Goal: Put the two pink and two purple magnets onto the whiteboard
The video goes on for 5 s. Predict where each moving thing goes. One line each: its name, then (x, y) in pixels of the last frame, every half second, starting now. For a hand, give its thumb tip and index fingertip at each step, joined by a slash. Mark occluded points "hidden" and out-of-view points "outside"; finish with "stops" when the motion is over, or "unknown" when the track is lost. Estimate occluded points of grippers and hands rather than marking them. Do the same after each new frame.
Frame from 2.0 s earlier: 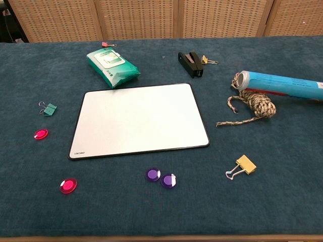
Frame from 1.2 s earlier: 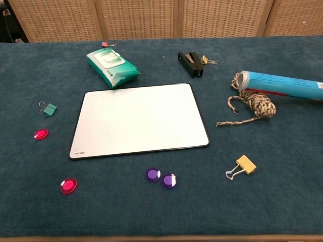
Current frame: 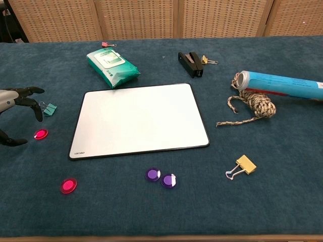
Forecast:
pink round magnet: (41, 134) (41, 134) (41, 133) (40, 132) (65, 113) (95, 101) (113, 106) stops
five-fingered robot hand: (27, 141)/(40, 120) (38, 142)/(49, 126) (40, 141)/(49, 128) (40, 139)/(48, 128) (65, 120)/(73, 110) (97, 109)/(103, 98) (116, 117)/(126, 98) (110, 125)/(126, 103) (120, 180)/(145, 159) (137, 182)/(159, 162) (147, 183)/(166, 164)

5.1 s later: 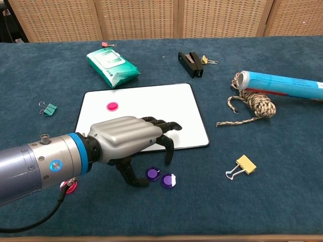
purple round magnet: (153, 174) (153, 173) (152, 170) (152, 156) (153, 135) (156, 126) (159, 128) stops
five-fingered robot hand: (148, 183)/(168, 164) (150, 183)/(163, 169) (149, 179)/(160, 168) (149, 166)/(160, 155) (152, 143)/(162, 133) (156, 132)/(164, 123) (157, 135)/(167, 121) (119, 144)/(135, 127) (64, 165)/(85, 148) (37, 186)/(63, 167) (46, 195)/(74, 173)

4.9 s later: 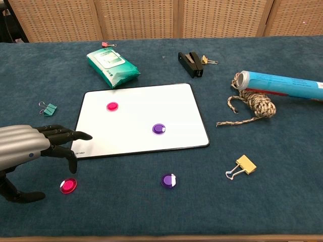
pink round magnet: (68, 186) (68, 186) (68, 186) (69, 184) (69, 182) (77, 151) (97, 124) (107, 118) (110, 118) (111, 118) hidden
five-fingered robot hand: (44, 195)/(74, 172) (50, 197)/(76, 174) (54, 197)/(79, 177) (60, 195)/(81, 179) (63, 191)/(79, 178) (73, 159)/(86, 147) (94, 132)/(104, 121) (105, 125)/(113, 114) (108, 124)/(118, 112) (116, 137)/(130, 123) (136, 168)/(156, 156)

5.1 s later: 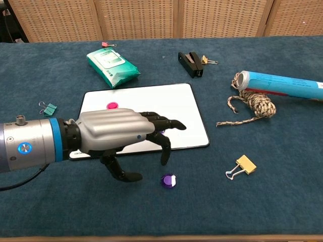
purple round magnet: (169, 180) (169, 180) (169, 180) (169, 180) (171, 178) (172, 176) (169, 177) (170, 177) (171, 169) (166, 127) (154, 108)
five-fingered robot hand: (141, 177)/(164, 164) (156, 185)/(178, 171) (163, 187)/(184, 173) (166, 190)/(187, 175) (169, 188)/(189, 176) (169, 185)/(185, 175) (162, 181)/(177, 172) (162, 180)/(177, 172) (164, 173)/(177, 164) (159, 131)/(170, 122) (149, 112)/(158, 104)

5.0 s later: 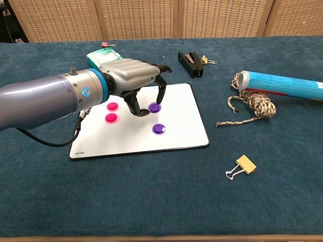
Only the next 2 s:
five-fingered robot hand: (149, 112)/(158, 103) (150, 115)/(159, 106) (151, 115)/(160, 106) (151, 113)/(160, 104) (132, 100)/(142, 82)

